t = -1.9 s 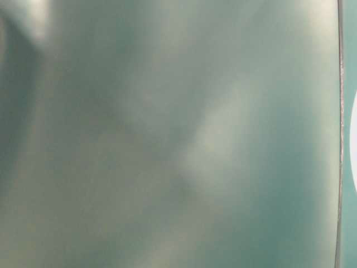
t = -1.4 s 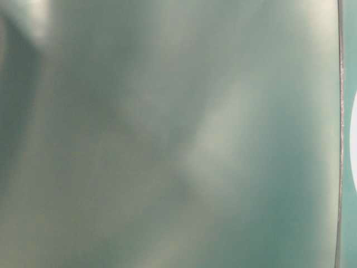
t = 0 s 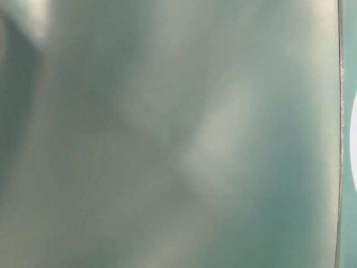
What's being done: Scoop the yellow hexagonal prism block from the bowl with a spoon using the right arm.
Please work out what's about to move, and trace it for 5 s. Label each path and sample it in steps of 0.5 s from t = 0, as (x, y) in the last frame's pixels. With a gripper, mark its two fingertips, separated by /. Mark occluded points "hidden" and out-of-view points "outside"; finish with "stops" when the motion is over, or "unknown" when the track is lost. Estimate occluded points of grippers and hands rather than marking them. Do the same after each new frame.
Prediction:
red plastic spoon: hidden hidden (323, 68) (333, 69) (340, 70) (344, 66) (349, 77) (356, 76) (356, 90) (355, 111) (351, 127)
robot's right gripper: outside outside (285, 27)/(284, 36) (308, 56)/(306, 58) (319, 72)/(317, 74) (327, 57)/(326, 60) (338, 80)/(335, 80) outside outside (350, 127)/(344, 123) (341, 140)/(335, 134)

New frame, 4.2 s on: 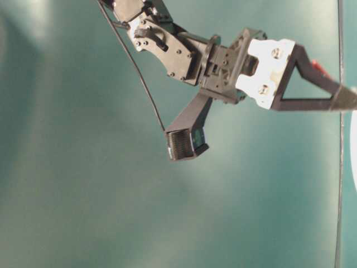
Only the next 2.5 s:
red plastic spoon: (356, 99) (354, 118) (347, 129) (332, 128) (282, 110) (223, 87)
yellow hexagonal prism block: hidden hidden hidden (334, 172) (289, 154) (226, 130)
robot's right gripper: outside/(353, 108) (346, 134)/(340, 129) (333, 144)/(328, 138) (319, 128)/(315, 122) (266, 89)/(267, 87) (199, 61)/(207, 64)

